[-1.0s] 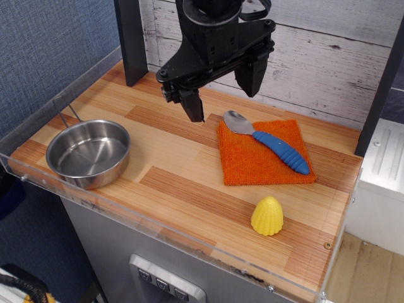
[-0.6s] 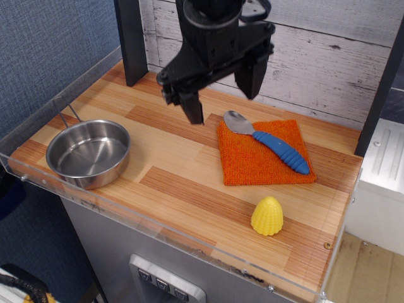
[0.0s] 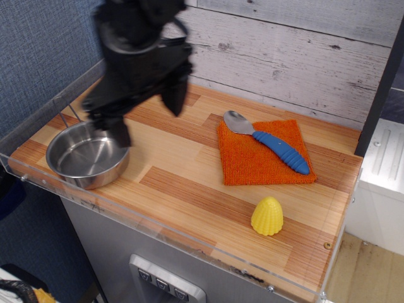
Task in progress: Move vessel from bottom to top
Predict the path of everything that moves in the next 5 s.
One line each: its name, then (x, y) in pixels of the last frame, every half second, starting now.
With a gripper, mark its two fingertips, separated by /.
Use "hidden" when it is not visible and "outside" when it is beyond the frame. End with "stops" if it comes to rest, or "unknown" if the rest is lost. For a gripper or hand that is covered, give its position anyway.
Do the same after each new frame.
small steel pan with wire handle: (88, 154) (88, 154) (88, 154) (88, 154) (88, 154) (89, 156) (96, 157) (117, 124) (141, 97) (145, 100) (148, 103)
black robot gripper: (125, 146)/(177, 115) (91, 154)/(137, 122) (92, 149)/(133, 122) (106, 148)/(140, 125) (114, 160)/(142, 143) (122, 153)/(135, 144) (129, 142)/(135, 137) (149, 112)/(154, 107) (169, 83)/(174, 78) (171, 88)/(176, 84) (173, 94)/(178, 90)

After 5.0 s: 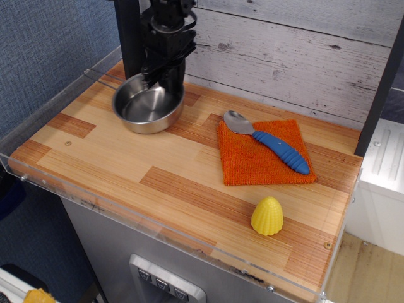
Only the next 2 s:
small steel pan with wire handle: (148, 103) (139, 107) stops
black robot gripper: (173, 94)/(178, 90) (158, 110)/(174, 94) (155, 116)/(181, 95) (151, 88)/(177, 65) (155, 51)/(188, 23)

